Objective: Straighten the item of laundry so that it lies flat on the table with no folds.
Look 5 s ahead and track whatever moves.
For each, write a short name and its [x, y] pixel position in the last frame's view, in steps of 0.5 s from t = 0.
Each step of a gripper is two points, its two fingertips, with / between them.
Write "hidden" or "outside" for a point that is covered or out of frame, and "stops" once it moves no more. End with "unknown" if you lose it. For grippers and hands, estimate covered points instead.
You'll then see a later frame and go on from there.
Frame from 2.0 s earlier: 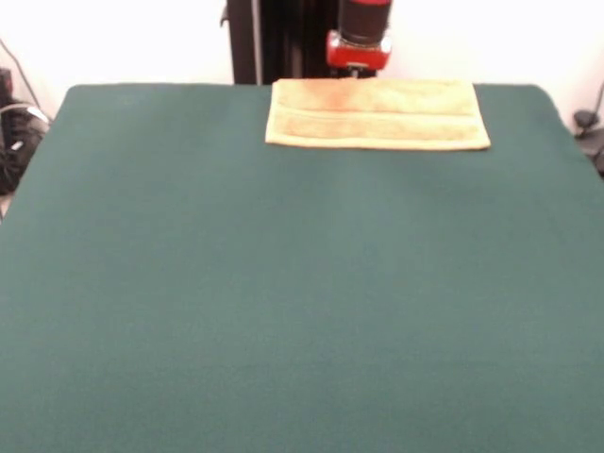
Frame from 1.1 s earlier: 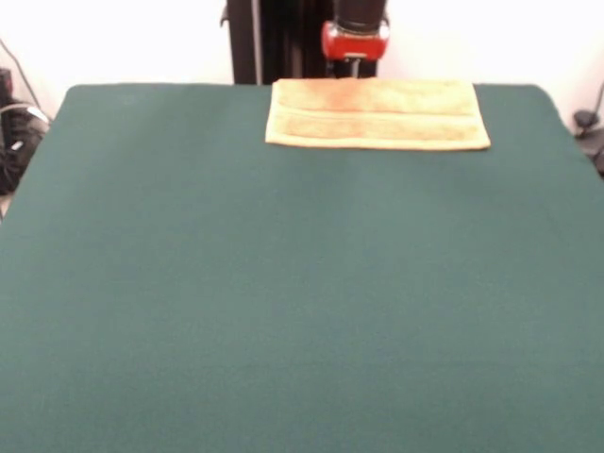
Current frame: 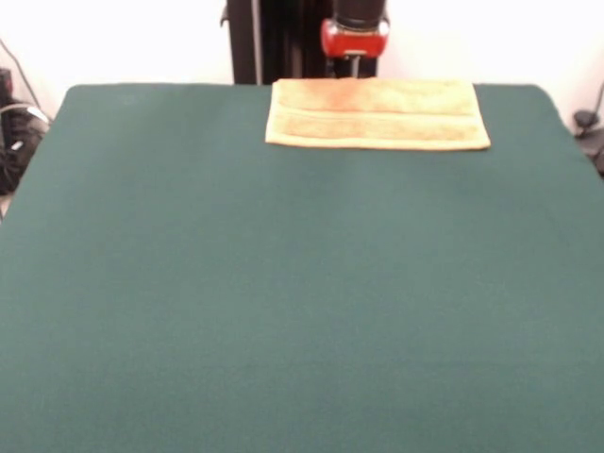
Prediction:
gripper: [360, 91]/[337, 91] [360, 91]/[337, 91] [359, 85]/[335, 84] [358, 74]/[335, 73] [358, 68]/[334, 67] [358, 67]/[335, 66] [359, 66]/[335, 65] [356, 64]/[332, 63] [357, 64]/[333, 63] [360, 65]/[337, 64] [362, 66]/[338, 65]

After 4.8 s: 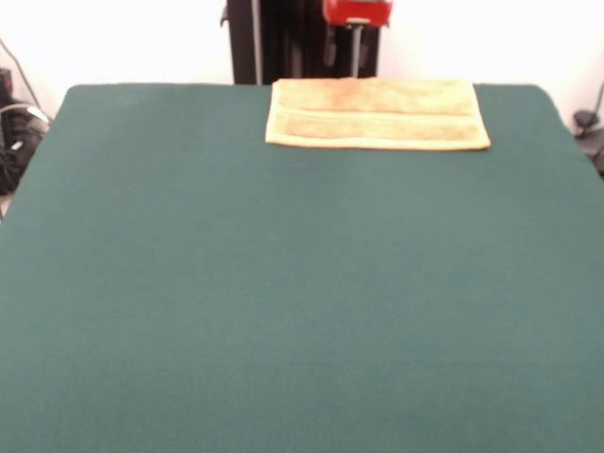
gripper: [361, 65]/[337, 64] [361, 68]/[337, 67] [359, 73]/[335, 72] [354, 78]/[330, 76] [348, 80]/[324, 78] [341, 83]/[316, 81] [342, 88]/[317, 86] [343, 87]/[318, 85] [347, 88]/[322, 88] [348, 89]/[323, 89] [343, 92]/[337, 92]

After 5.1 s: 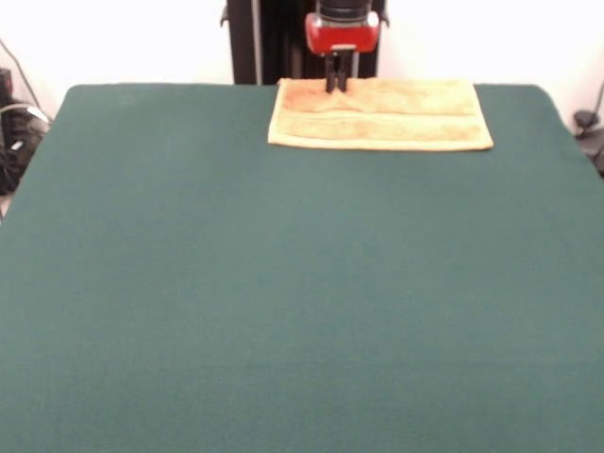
orange towel: [378, 104] [379, 105] [379, 105] [379, 105] [379, 105] [379, 105] [379, 105] [378, 106] [372, 110] [367, 115] [365, 120]
gripper: [341, 92]/[341, 92] [342, 92]/[342, 92] [342, 92]/[342, 92] [342, 93]/[342, 93] [341, 93]/[341, 93] [341, 94]/[341, 94] [340, 93]/[340, 93] [340, 93]/[340, 93] [332, 93]/[332, 93] [328, 102]/[328, 102] [329, 109]/[329, 109]

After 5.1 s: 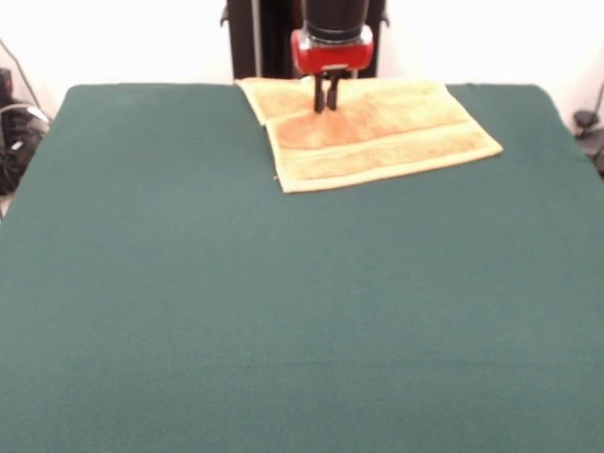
orange towel: [365, 121] [365, 123] [366, 124] [365, 125] [363, 129] [362, 131] [361, 135] [359, 143] [355, 151] [345, 160] [339, 163]
gripper: [329, 111]/[329, 111] [330, 112]/[330, 112] [335, 114]/[335, 114] [331, 113]/[331, 113] [331, 116]/[331, 116] [332, 119]/[332, 119] [332, 123]/[332, 123] [332, 130]/[332, 130] [326, 140]/[326, 140] [312, 154]/[312, 154] [309, 161]/[282, 169]

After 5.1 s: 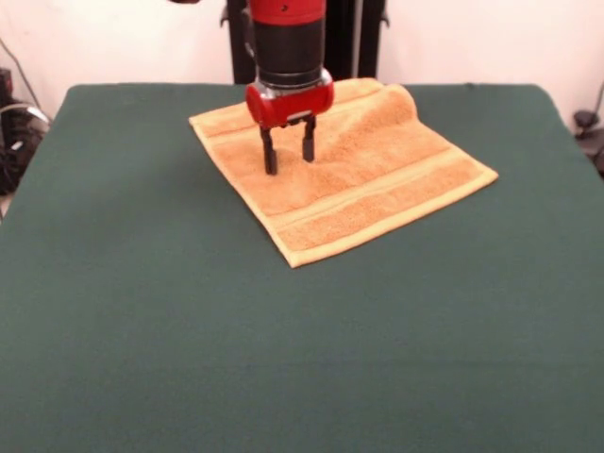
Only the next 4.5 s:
gripper: [309, 162]/[282, 170] [310, 162]/[284, 171] [323, 160]/[300, 169] [330, 154]/[309, 162] [323, 141]/[301, 147] [317, 118]/[296, 123] [339, 116]/[318, 121] [337, 118]/[315, 122] [338, 111]/[316, 116] [329, 99]/[307, 102]

